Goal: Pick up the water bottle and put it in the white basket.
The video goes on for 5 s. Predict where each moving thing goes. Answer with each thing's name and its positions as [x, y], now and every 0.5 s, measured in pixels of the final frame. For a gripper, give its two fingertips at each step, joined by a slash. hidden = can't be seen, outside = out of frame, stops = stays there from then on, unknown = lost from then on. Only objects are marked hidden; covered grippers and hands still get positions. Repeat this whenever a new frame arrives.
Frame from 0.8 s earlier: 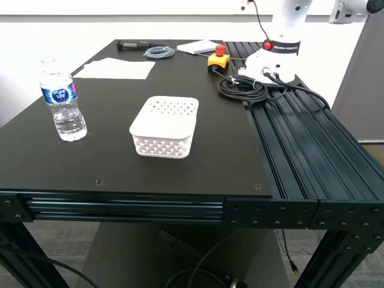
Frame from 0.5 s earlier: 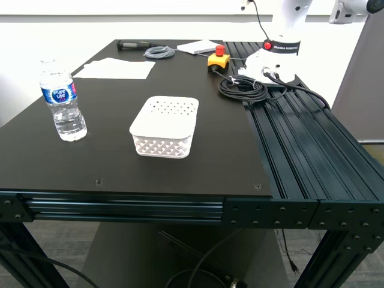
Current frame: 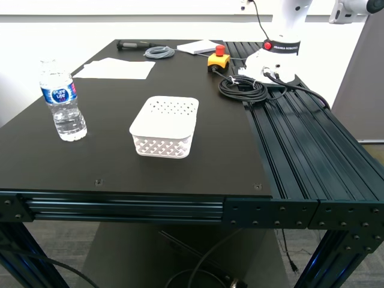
clear water bottle with blue label: [62, 101] [62, 101] [61, 101] [58, 100] [58, 99] [58, 98] [58, 97] [139, 44] [158, 65] [165, 78] [165, 86]
black robot gripper: outside [50, 31]/[54, 23] [54, 49]/[57, 39] [58, 70]/[60, 59] [61, 82]/[62, 69] [62, 86]/[63, 73] [64, 87]/[65, 77] [128, 25]/[130, 16] [154, 46]/[154, 36] [165, 59]/[164, 49] [166, 62]/[166, 54]

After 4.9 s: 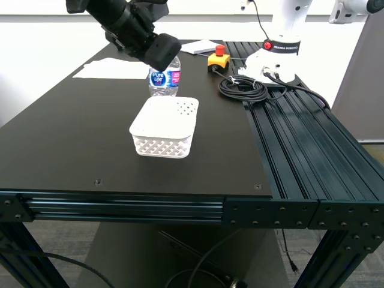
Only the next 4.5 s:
clear water bottle with blue label: [164, 85] [165, 88] [166, 91] stops
black robot gripper: [166, 65]/[165, 56] [170, 49]/[169, 47] [174, 32]/[173, 38] [175, 22]/[173, 33] [174, 23]/[169, 31] stops

